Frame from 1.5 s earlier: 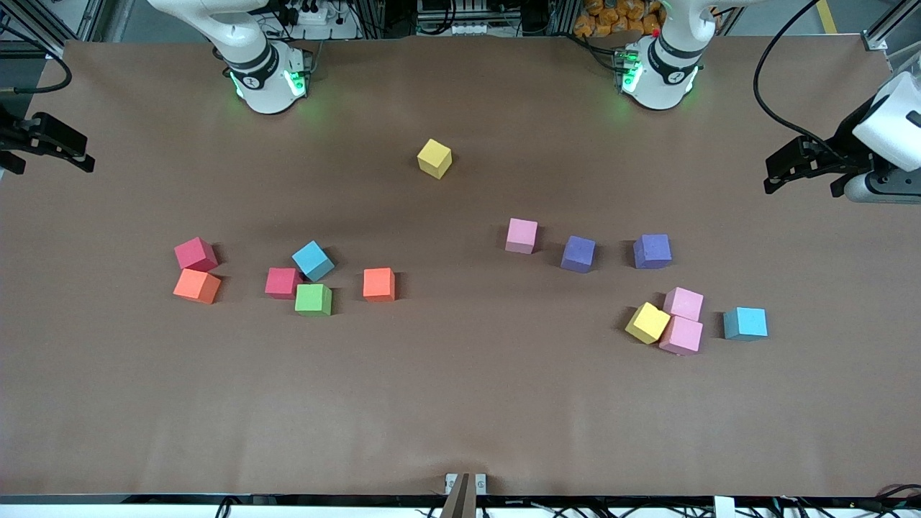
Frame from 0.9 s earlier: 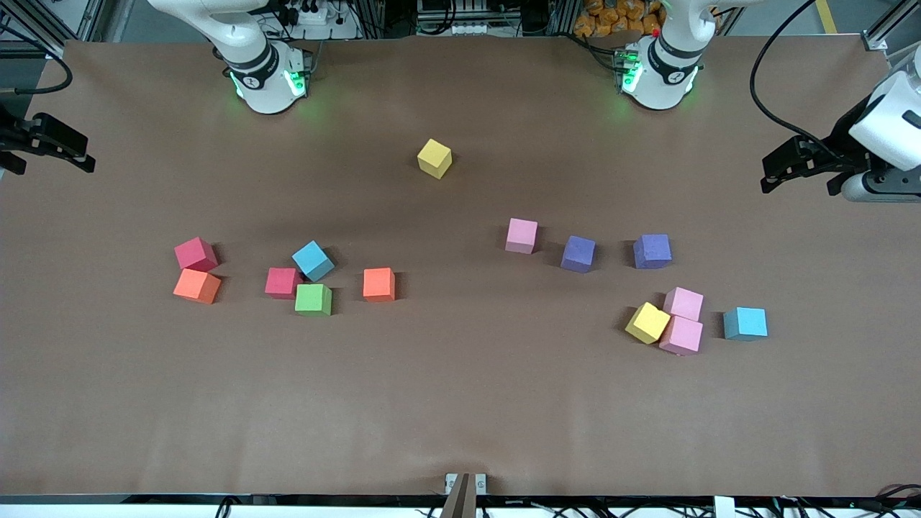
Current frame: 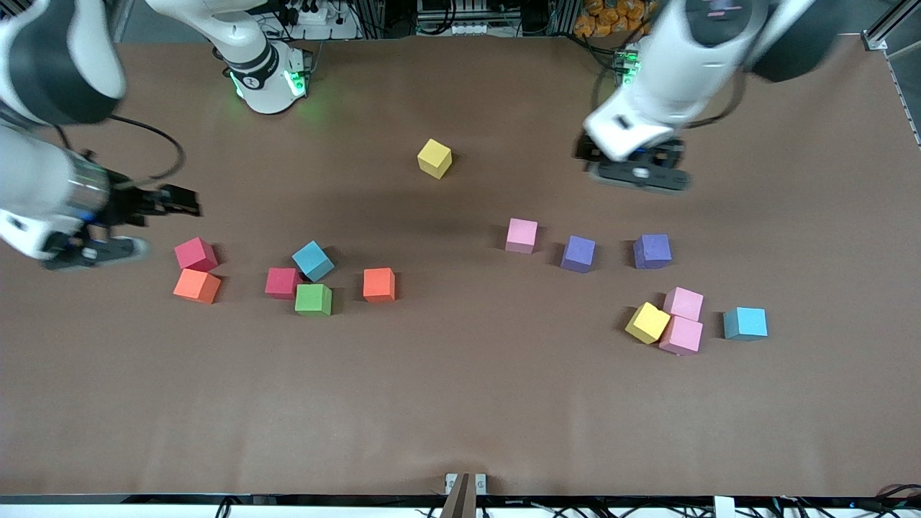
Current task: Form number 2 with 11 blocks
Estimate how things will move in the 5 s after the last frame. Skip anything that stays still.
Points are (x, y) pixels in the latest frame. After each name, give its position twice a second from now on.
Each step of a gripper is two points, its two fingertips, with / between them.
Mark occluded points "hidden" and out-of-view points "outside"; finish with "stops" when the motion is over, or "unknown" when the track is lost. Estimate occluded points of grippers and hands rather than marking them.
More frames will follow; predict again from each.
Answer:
yellow block: (435, 158) (435, 158) (435, 158) (435, 158) (435, 158) (435, 159) (439, 161) (444, 160) (447, 154) (451, 149) (452, 147)
orange block: (378, 283) (378, 283) (378, 283) (378, 283) (378, 283) (380, 284) (383, 285) (377, 282) (366, 276) (355, 270) (351, 267)
robot's left gripper: (584, 168)/(636, 177) (504, 137)/(546, 148) (461, 123)/(498, 135) (430, 129)/(462, 145) (419, 135)/(450, 151) (421, 144)/(451, 159) (425, 154)/(448, 165) (430, 158)/(450, 159) (436, 149)/(456, 146) stops
robot's right gripper: (149, 221)/(199, 212) (239, 257)/(282, 244) (313, 288)/(354, 280) (349, 288)/(387, 284) (358, 286)/(395, 283) (365, 287)/(401, 284) (372, 287)/(395, 286) (364, 284)/(387, 282) (344, 274)/(369, 271) (339, 269)/(364, 266) (338, 269)/(363, 266)

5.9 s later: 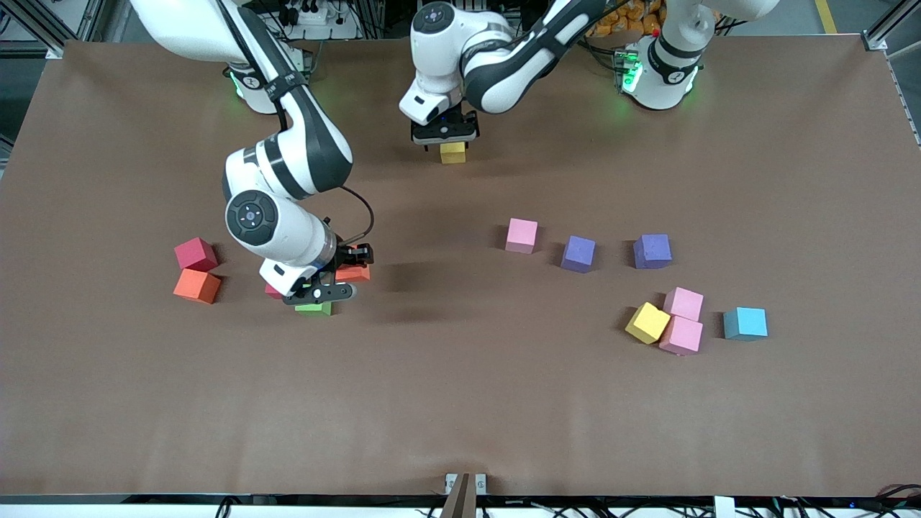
orange block: (353, 266) (365, 250) (377, 234) (389, 218) (403, 196) (412, 182) (416, 167) (421, 155) (426, 148) stops
robot's left gripper: (427, 148)/(464, 145) (448, 174)/(487, 167) (494, 216)/(534, 210) (515, 227)/(555, 220) (508, 223)/(548, 220) (500, 225)/(539, 229) (503, 226)/(541, 232) (501, 224)/(538, 230) (509, 230)/(542, 237) (520, 237)/(544, 241) (520, 215)/(545, 219)
robot's right gripper: (339, 267)/(364, 264) (358, 259)/(382, 254) (381, 242)/(404, 236) (378, 229)/(395, 212) (401, 208)/(407, 187) (409, 193)/(411, 173) (414, 174)/(415, 154) (419, 163)/(421, 144) (425, 157)/(427, 139) stops

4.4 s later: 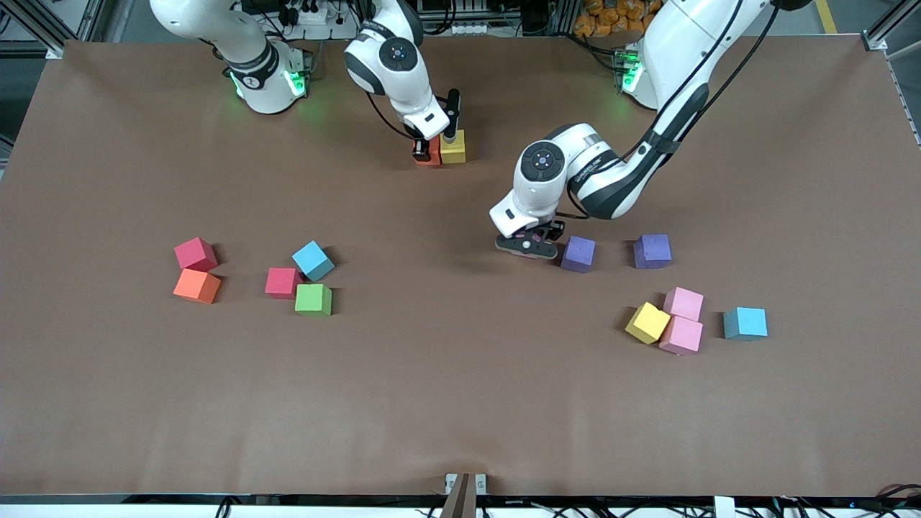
pink block: (525, 237) (534, 230) (530, 203) (532, 181) (540, 168) (530, 160) (512, 153) (494, 147) (484, 146) stops
robot's left gripper: (516, 235)/(540, 240) (526, 225)/(551, 228) (513, 191)/(538, 195) (522, 170)/(547, 175) (532, 158)/(556, 164) (515, 141)/(538, 149) (497, 129)/(513, 146) (494, 130)/(500, 151) (484, 136)/(487, 156) (483, 129)/(485, 150) (484, 126)/(486, 146)
robot's right gripper: (427, 159)/(429, 141) (428, 159)/(430, 141) (428, 162)/(431, 139) (432, 165)/(435, 136) (427, 158)/(431, 126) (379, 202)/(393, 168) (293, 264)/(320, 232) (246, 278)/(281, 259) (257, 280)/(292, 274) (261, 286)/(296, 281) (269, 288)/(292, 286)

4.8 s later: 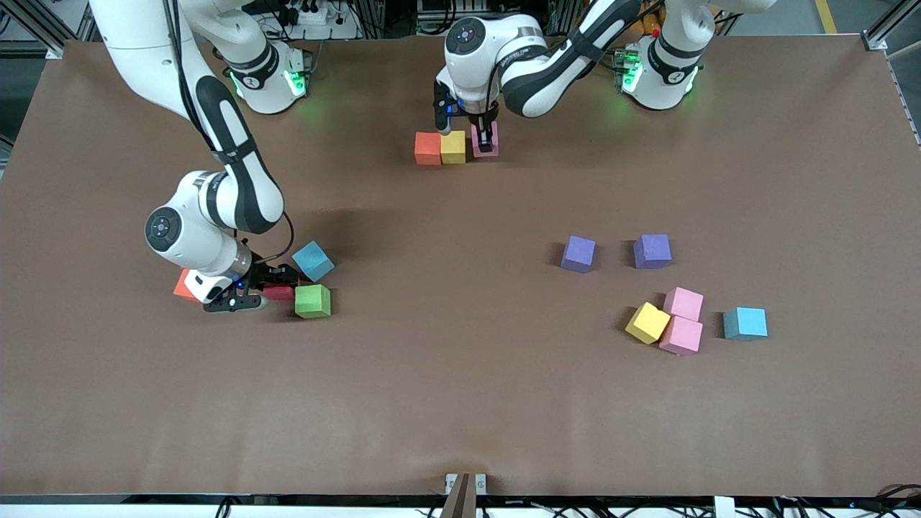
red block: (279, 283) (285, 284) (292, 284) (299, 283) (311, 279) (335, 269) (359, 258) (390, 243) (424, 227) (458, 210) (472, 198)
robot's left gripper: (486, 128)/(487, 148) (483, 123)/(484, 142) (481, 126)/(482, 146) (480, 134)/(481, 153) (478, 134)/(480, 153) (478, 133)/(480, 162) (473, 130)/(479, 159) (474, 125)/(484, 152) (512, 142)/(539, 166) (569, 200)/(609, 218) (568, 235)/(608, 252)
robot's right gripper: (266, 288)/(295, 285) (272, 288)/(293, 286) (278, 291)/(299, 286) (283, 292)/(305, 286) (300, 285)/(322, 280) (338, 268)/(361, 265) (356, 259)/(379, 256) (368, 252)/(390, 249) (409, 234)/(432, 233) (452, 212)/(474, 212) (463, 194)/(484, 193)

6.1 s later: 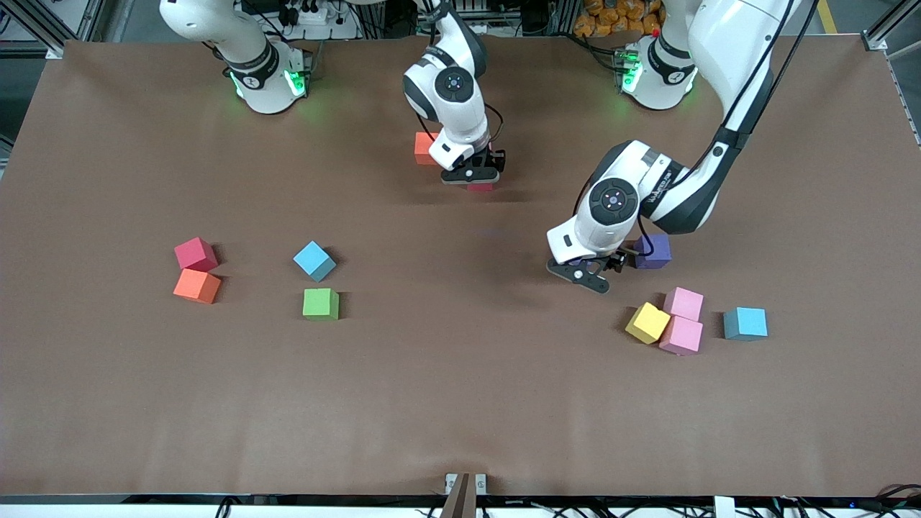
robot's left gripper: (567, 250)/(604, 266) (561, 245)/(597, 259) (564, 245)/(599, 255) (565, 244)/(597, 254) (568, 249)/(589, 254) (559, 248)/(579, 252) (520, 222)/(540, 225) (491, 199)/(511, 201) (482, 192)/(501, 194) (474, 190)/(493, 192) (472, 189)/(491, 190)
robot's right gripper: (470, 178)/(491, 177) (471, 173)/(492, 172) (467, 171)/(493, 170) (459, 176)/(494, 176) (453, 190)/(489, 190) (386, 238)/(425, 231) (328, 265)/(363, 244) (305, 267)/(333, 240) (301, 271)/(327, 243) (304, 271)/(330, 245) (314, 268)/(331, 249)

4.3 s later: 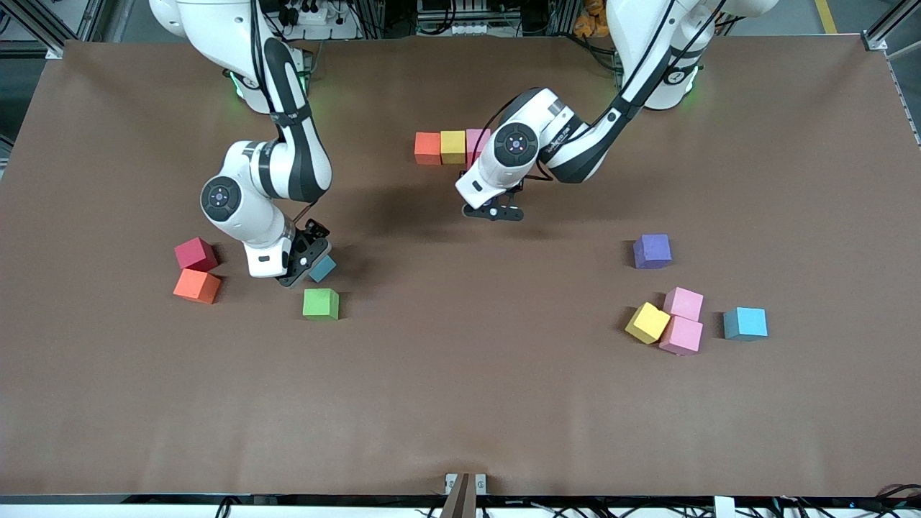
light blue block: (317, 263) (320, 261) (321, 260) (336, 258) (349, 255) (366, 246) (384, 235) (381, 235) (381, 235) (397, 233) (416, 226)
robot's left gripper: (474, 189)/(494, 191) (474, 191)/(493, 193) (471, 188)/(490, 189) (471, 188)/(490, 189) (470, 190)/(489, 190) (469, 187)/(488, 187) (469, 185)/(488, 185) (469, 185)/(489, 185) (461, 184)/(497, 184) (464, 194)/(501, 191) (526, 241)/(565, 230)
robot's right gripper: (298, 273)/(325, 246) (309, 270)/(335, 244) (313, 269)/(329, 251) (328, 267)/(344, 249) (343, 263)/(360, 246) (352, 256)/(369, 237) (376, 254)/(387, 232) (374, 256)/(385, 234) (374, 256)/(385, 234) (390, 251)/(396, 228) (411, 239)/(415, 216)

